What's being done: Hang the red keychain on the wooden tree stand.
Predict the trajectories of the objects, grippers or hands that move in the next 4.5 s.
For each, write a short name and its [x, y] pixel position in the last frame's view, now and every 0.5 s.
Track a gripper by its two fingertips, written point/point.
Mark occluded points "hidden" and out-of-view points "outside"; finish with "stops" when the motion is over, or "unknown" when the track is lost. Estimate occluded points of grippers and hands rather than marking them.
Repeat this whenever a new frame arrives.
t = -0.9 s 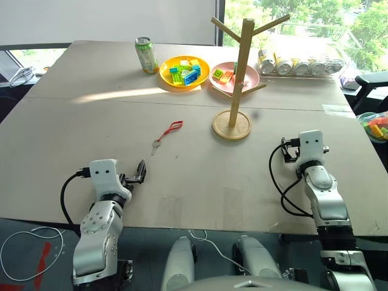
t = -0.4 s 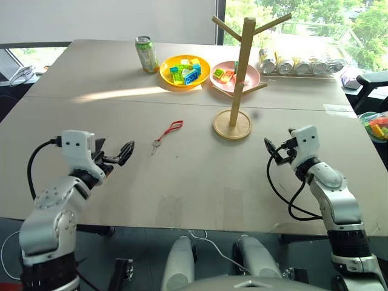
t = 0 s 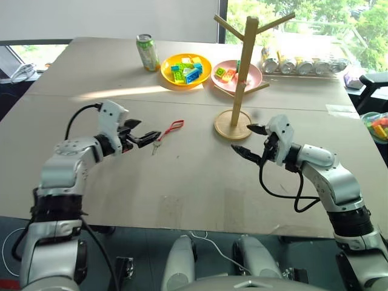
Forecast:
red keychain with key: [167, 136] [167, 136] [172, 134] [173, 133] [187, 113] [229, 87] [235, 93] [236, 93] [241, 102] [238, 104]
left gripper: [161, 132]/[142, 121] [172, 137]/[158, 124] [176, 132]/[167, 124] [176, 132]/[172, 128] [182, 116]/[181, 113] [219, 87]/[218, 82] [231, 90]/[229, 86] [232, 90]/[230, 86] [232, 102]/[224, 80] [194, 118]/[179, 90]
right gripper: [231, 145]/[246, 126] [224, 148]/[238, 126] [225, 147]/[240, 126] [229, 146]/[245, 126] [246, 136]/[267, 118] [249, 118]/[278, 93] [250, 113]/[281, 88] [253, 113]/[283, 88] [253, 112]/[283, 89] [261, 121]/[284, 98]

